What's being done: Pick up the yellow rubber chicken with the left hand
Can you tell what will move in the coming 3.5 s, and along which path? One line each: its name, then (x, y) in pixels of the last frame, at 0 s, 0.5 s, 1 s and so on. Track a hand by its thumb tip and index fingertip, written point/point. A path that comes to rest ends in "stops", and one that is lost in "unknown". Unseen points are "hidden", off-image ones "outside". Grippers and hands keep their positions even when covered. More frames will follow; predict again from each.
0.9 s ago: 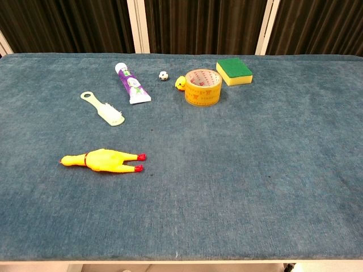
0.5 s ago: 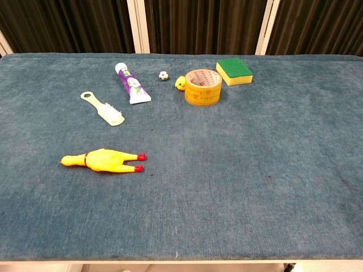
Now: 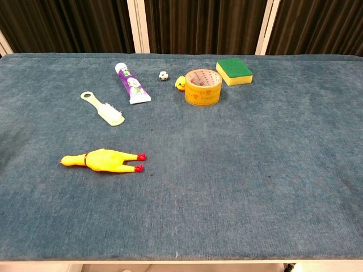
yellow rubber chicken: (104, 161) (104, 161) (104, 161) (104, 161) (102, 163) (94, 158) (71, 105) (48, 39)
left robot hand: outside (32, 155)/(52, 95) (59, 171)/(82, 112) (88, 177)/(111, 129) (99, 176)/(116, 145) (94, 168)/(104, 148) (71, 116)/(78, 91) (47, 53)/(52, 20)

